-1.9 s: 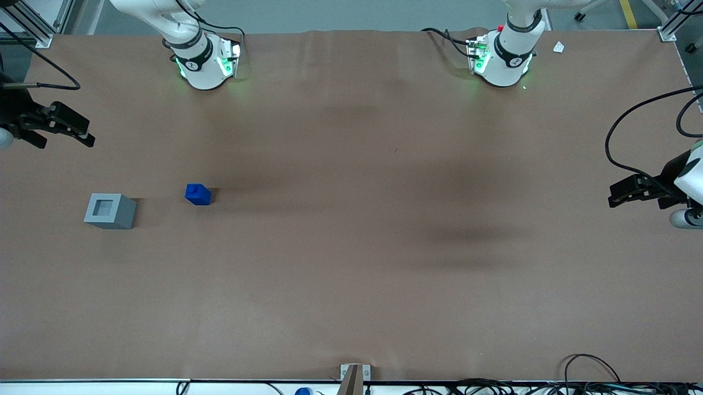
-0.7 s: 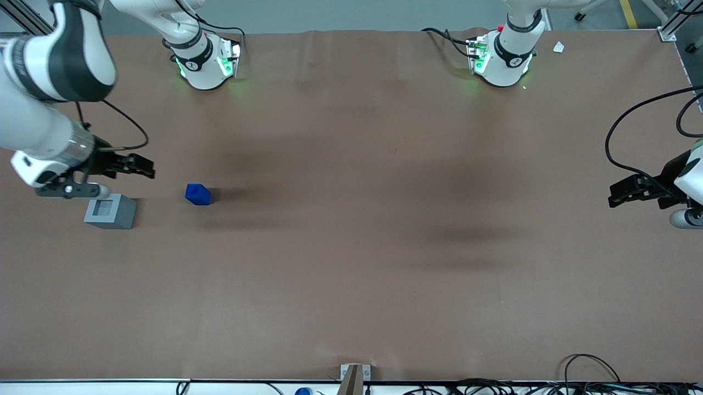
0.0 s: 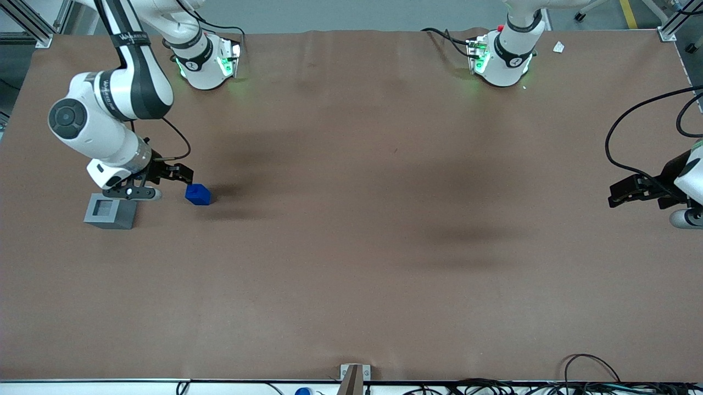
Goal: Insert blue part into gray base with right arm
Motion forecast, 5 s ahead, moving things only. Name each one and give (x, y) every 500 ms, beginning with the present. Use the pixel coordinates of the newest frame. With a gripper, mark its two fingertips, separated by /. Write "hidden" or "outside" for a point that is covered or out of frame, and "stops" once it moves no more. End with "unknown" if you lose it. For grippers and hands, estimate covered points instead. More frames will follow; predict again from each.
blue part: (198, 194) (197, 194) (192, 197) (186, 200) (175, 203) (123, 212) (95, 212) (93, 209) (91, 206) stops
gripper: (160, 181)/(190, 182) (170, 186)/(196, 187) (180, 192)/(203, 193) (187, 192)/(202, 192) (167, 199)/(183, 200) (106, 210)/(122, 211) (84, 208)/(100, 209) (79, 204)/(94, 205) (78, 201)/(93, 203) stops

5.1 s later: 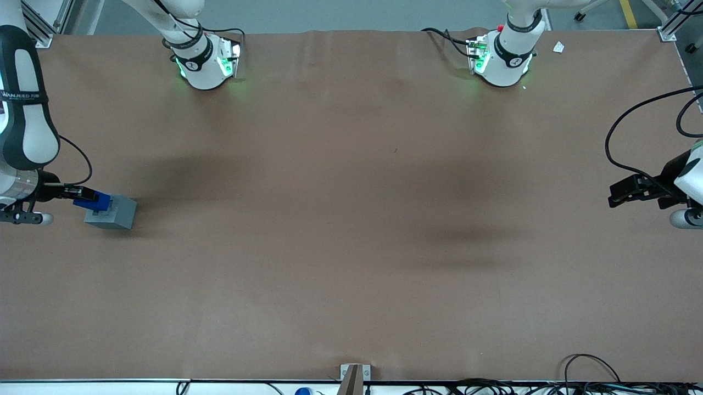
gripper: (81, 197)/(97, 198) (82, 197)/(98, 198) (85, 197)/(100, 198) (83, 199)/(99, 200) (83, 200)/(99, 201) (83, 203)/(99, 203) (82, 203)/(102, 204) (71, 204)/(101, 205) (38, 194)/(72, 194) (25, 199)/(62, 199) (23, 196)/(64, 196)

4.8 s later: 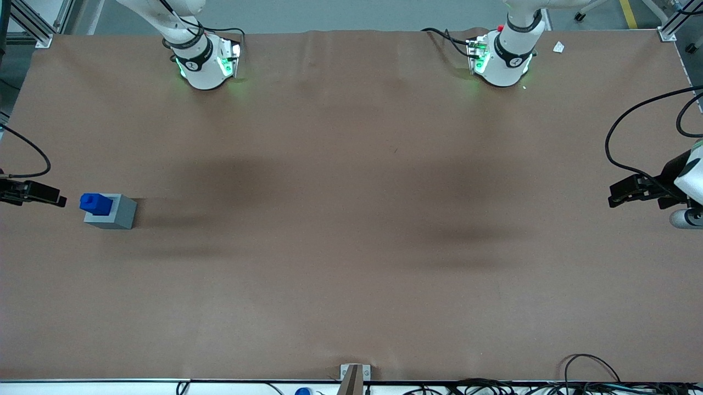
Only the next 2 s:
gripper: (25, 202)/(64, 203) (33, 178)/(75, 181) (30, 135)/(76, 136) (38, 125)/(85, 124) (40, 123)/(86, 122)

